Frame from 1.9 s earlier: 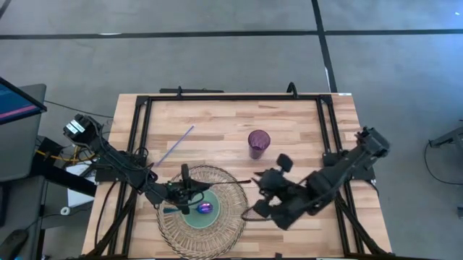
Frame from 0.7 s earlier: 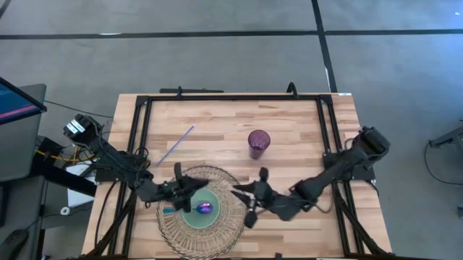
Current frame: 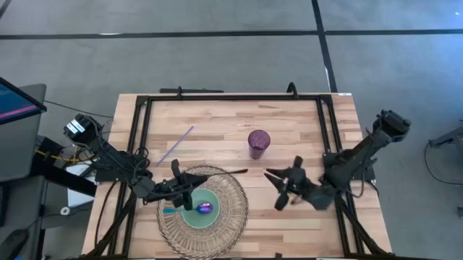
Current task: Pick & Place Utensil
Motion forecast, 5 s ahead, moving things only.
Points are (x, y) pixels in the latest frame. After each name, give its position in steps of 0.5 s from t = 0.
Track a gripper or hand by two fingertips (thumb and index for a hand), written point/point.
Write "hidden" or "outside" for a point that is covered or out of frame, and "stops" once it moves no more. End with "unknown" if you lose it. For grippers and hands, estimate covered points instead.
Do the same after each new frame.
black fork: (224, 173) (224, 173) (224, 173) (224, 173) (225, 174) (226, 182) (225, 207) (221, 215) (217, 211) stops
iridescent spoon: (189, 209) (189, 209) (189, 209) (189, 209) (189, 209) (189, 209) (189, 209) (189, 209) (189, 209) (188, 206) (184, 198)
robot's right gripper: (264, 173)/(266, 170) (240, 179)/(240, 175) (227, 173)/(228, 169) (228, 171)/(228, 170) (228, 173)/(228, 173) (228, 181)/(228, 181) (227, 212)/(227, 212) (219, 212)/(219, 212) (213, 212)/(213, 212) stops

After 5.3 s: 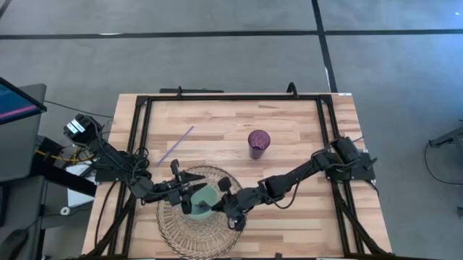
iridescent spoon: (182, 194) (182, 193) (187, 196) (189, 200) stops
robot's left gripper: (206, 178)/(207, 184) (206, 178)/(207, 184) (205, 198)/(205, 202) (204, 214)/(204, 214) (204, 216)/(203, 216) (204, 217)/(204, 217) (204, 216)/(204, 217) (205, 216)/(205, 216) (202, 211)/(202, 211) (207, 198)/(207, 201) (213, 177)/(213, 182)
robot's right gripper: (211, 210)/(211, 210) (213, 215)/(212, 211) (215, 217)/(213, 213) (215, 217)/(213, 213) (217, 221)/(215, 216) (219, 221)/(217, 216) (223, 231)/(218, 220) (231, 241)/(225, 228) (232, 204)/(231, 193) (236, 172)/(237, 164) (243, 154)/(246, 148)

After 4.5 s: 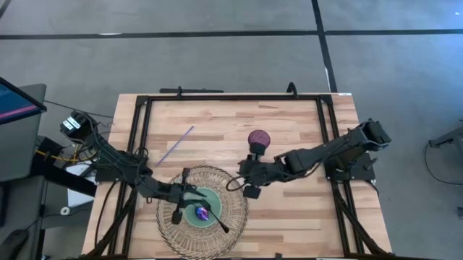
purple cup: (258, 144) (259, 144) (259, 144) (251, 156) (236, 178) (231, 181) stops
robot's left gripper: (207, 198)/(207, 201) (213, 177)/(213, 182) (213, 178)/(213, 183) (213, 178)/(213, 183) (213, 176)/(213, 181) (214, 174)/(214, 179) (214, 174)/(214, 179) (214, 174)/(214, 179) (214, 173)/(214, 179) (207, 159)/(208, 164) (187, 132)/(190, 136)
robot's right gripper: (236, 172)/(237, 164) (243, 154)/(246, 148) (253, 147)/(256, 143) (250, 159)/(250, 158) (233, 190)/(233, 189) (226, 192)/(226, 192) (225, 196)/(226, 193) (225, 196)/(225, 193) (229, 183)/(230, 180) (243, 185)/(244, 182) (255, 170)/(256, 167)

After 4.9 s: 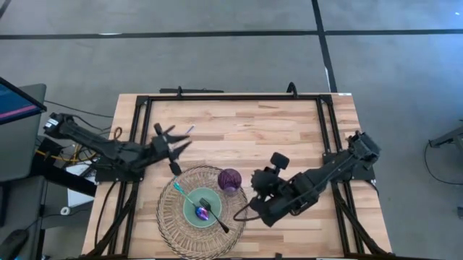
purple straw: (175, 146) (175, 146) (175, 146) (175, 146) (181, 145) (190, 148) (195, 163) (203, 176) (222, 180) (232, 182) (237, 180)
robot's left gripper: (191, 137)/(193, 141) (184, 124)/(187, 128) (183, 127)/(186, 130) (179, 138)/(182, 141) (181, 142)/(181, 142) (199, 137)/(199, 137) (200, 152)/(200, 152) (209, 179)/(209, 179) (230, 180)/(230, 180) (237, 183)/(236, 183) (240, 176)/(240, 179)
robot's right gripper: (253, 173)/(254, 171) (276, 152)/(278, 149) (279, 154)/(281, 152) (266, 152)/(267, 151) (264, 147)/(266, 145) (264, 141)/(266, 139) (263, 143)/(265, 142) (263, 141)/(264, 140) stops

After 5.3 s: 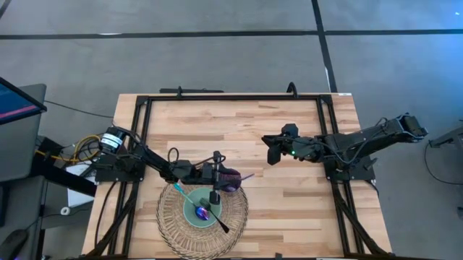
robot's left gripper: (240, 175)/(240, 181) (233, 173)/(233, 178) (201, 156)/(201, 158) (181, 151)/(181, 153) (183, 153)/(184, 155) (185, 146)/(185, 148) (185, 146)/(185, 147) stops
robot's right gripper: (261, 138)/(263, 137) (261, 138)/(263, 137) (261, 139)/(263, 137) (261, 139)/(263, 137) (259, 151)/(259, 149) (281, 161)/(281, 158) (287, 161)/(287, 158) (285, 164)/(284, 161) (288, 162)/(287, 160) (290, 157)/(289, 155) (291, 156)/(291, 153)

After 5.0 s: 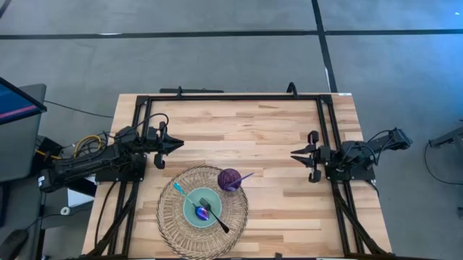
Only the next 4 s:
human hand: outside outside outside outside outside outside (1, 253)/(13, 248) (1, 245)/(9, 240) (1, 246)/(9, 241)

